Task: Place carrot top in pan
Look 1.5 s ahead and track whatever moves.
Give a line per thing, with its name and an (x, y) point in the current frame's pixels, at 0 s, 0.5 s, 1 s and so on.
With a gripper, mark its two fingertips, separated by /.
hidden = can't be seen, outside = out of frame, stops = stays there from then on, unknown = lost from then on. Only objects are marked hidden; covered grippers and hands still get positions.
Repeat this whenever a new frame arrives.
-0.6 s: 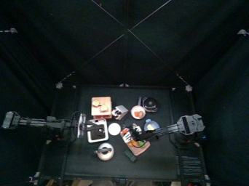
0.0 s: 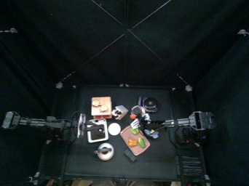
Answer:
orange carrot top: (133, 117) (136, 111) stops
robot's right gripper: (129, 125)/(134, 122) (134, 114)/(139, 110) (135, 113)/(140, 108) (135, 113)/(141, 108)

